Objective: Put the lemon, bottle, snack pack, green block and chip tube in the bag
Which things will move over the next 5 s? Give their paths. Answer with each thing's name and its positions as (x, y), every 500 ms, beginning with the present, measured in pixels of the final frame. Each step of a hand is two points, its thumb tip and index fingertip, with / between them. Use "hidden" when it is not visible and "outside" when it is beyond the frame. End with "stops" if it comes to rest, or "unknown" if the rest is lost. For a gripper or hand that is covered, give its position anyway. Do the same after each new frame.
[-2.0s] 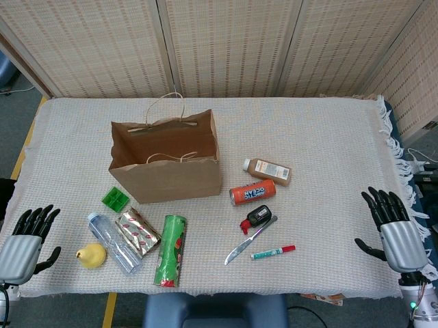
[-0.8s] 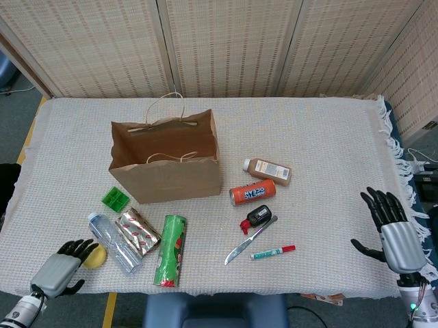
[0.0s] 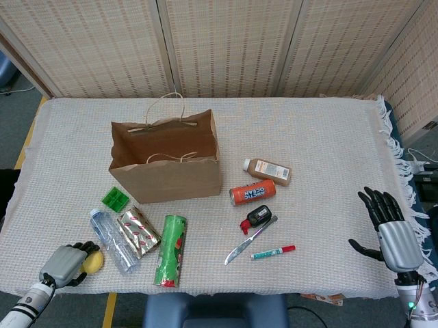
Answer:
yellow lemon: (90, 262) (81, 225) (66, 162) (120, 139) (167, 142) (183, 144) hidden hidden hidden hidden hidden
left robot hand: (86, 273)/(99, 248) (82, 239)/(86, 212) (74, 172)/(62, 147) (128, 152)/(119, 122) (171, 157)/(170, 123) (167, 151)/(167, 117) (135, 160)/(138, 134) (96, 189)/(102, 178) (99, 228)/(110, 217) (114, 256)/(127, 245) (128, 259)/(143, 248)
right robot hand: (349, 240)/(358, 192) (348, 240)/(358, 193) (345, 241)/(353, 193) (343, 241)/(351, 193) stops

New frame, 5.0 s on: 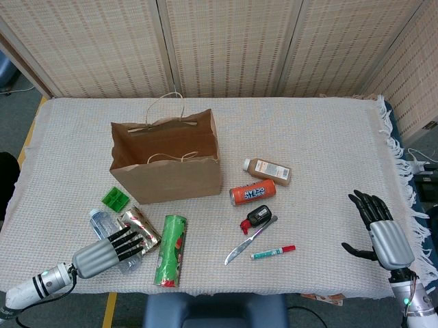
clear plastic bottle: (116, 242) (115, 242) (91, 228) (73, 178) (75, 124) (117, 122) (155, 138) (157, 141) (164, 152) (188, 163) (188, 163)
left robot hand: (128, 259)/(143, 248) (131, 262)/(148, 249) (107, 240)/(124, 221) (83, 187)/(78, 156) (85, 125)/(65, 97) (128, 122)/(111, 93) (165, 142)/(154, 109) (164, 152)/(159, 116) (154, 159)/(147, 121) (121, 157)/(124, 136) (79, 192)/(89, 184)

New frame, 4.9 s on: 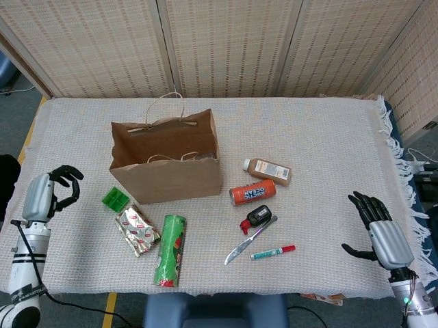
foil snack pack: (138, 230) (138, 230) (138, 230) (140, 228) (138, 222) (120, 223) (95, 183) (102, 150) (155, 134) (181, 146) (186, 159)
left robot hand: (75, 180)/(83, 178) (92, 237)/(112, 209) (123, 240)/(141, 222) (149, 240)/(165, 227) (147, 233)/(162, 219) (131, 232)/(142, 216) (103, 187)/(97, 163) (108, 151)/(94, 121) (158, 136)/(151, 105) (183, 137)/(180, 104) (163, 138)/(165, 115)

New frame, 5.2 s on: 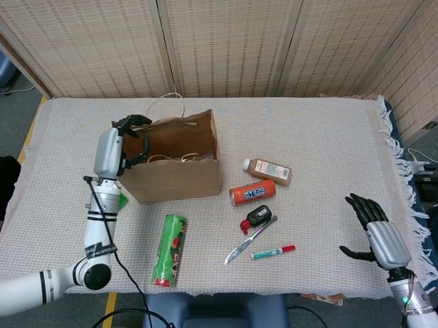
green block: (114, 200) (114, 200) (114, 200) (114, 200) hidden (109, 200) (89, 188) (64, 150) (94, 128) (158, 143) (179, 151)
left robot hand: (146, 137)/(151, 122) (87, 180)/(95, 176) (97, 222)/(106, 193) (112, 224)/(126, 197) (118, 215)/(129, 193) (113, 211)/(122, 191) (97, 196)/(99, 178) (77, 154)/(70, 135) (108, 132)/(101, 111) (166, 150)/(163, 121) (156, 159)/(155, 128)

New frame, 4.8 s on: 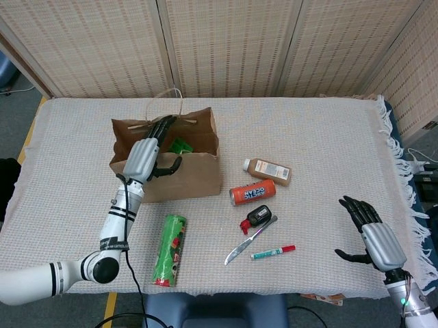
green block: (180, 148) (177, 154) (176, 157) (176, 157) (176, 157) (176, 157) (176, 157) (176, 157) (176, 157) (177, 153) (177, 151)
green chip tube: (169, 251) (169, 251) (169, 251) (169, 251) (169, 251) (170, 251) (171, 251) (170, 254) (151, 240) (94, 204) (75, 159)
left robot hand: (180, 157)/(176, 118) (121, 161)/(123, 145) (85, 182)/(95, 171) (104, 235)/(121, 222) (141, 274)/(159, 274) (161, 277)/(178, 276) (169, 272)/(188, 270) (166, 272)/(185, 270) (149, 261)/(167, 254) (103, 223)/(117, 208) (87, 178)/(90, 149)

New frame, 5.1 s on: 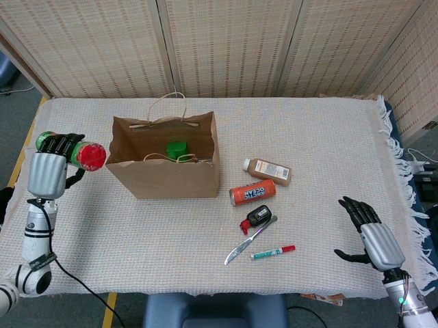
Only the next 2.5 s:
green block: (177, 151) (177, 151) (178, 150) hidden (142, 169) hidden
green chip tube: (71, 150) (107, 125) (139, 131) (173, 156) (155, 164) (147, 164)
left robot hand: (83, 169)/(84, 137) (118, 135)/(92, 116) (149, 142)/(125, 121) (177, 173)/(172, 128) (157, 168)/(155, 130) (94, 208)/(94, 176)

